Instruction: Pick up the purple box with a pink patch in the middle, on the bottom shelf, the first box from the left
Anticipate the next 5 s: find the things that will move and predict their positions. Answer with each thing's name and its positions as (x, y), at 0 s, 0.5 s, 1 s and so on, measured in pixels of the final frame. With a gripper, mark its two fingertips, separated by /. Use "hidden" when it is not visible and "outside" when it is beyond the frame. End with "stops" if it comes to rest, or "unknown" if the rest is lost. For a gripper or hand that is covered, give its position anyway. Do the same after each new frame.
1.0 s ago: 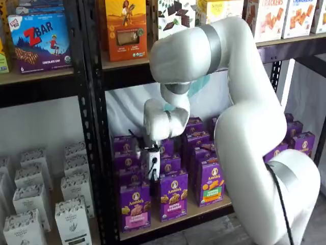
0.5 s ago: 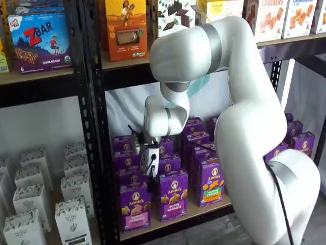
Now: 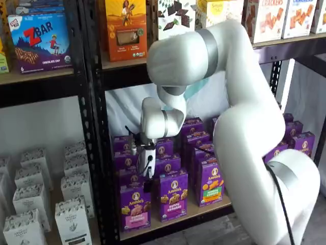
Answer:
robot gripper: (147, 192)/(145, 180) (145, 196)/(142, 183) (144, 202)/(141, 189) (143, 206)/(140, 194) (142, 207)/(140, 196) (142, 207)/(140, 198) (142, 207)/(140, 200) (142, 206)/(140, 201) (142, 205)/(140, 200) (143, 204)/(142, 199) (146, 203)/(144, 198)

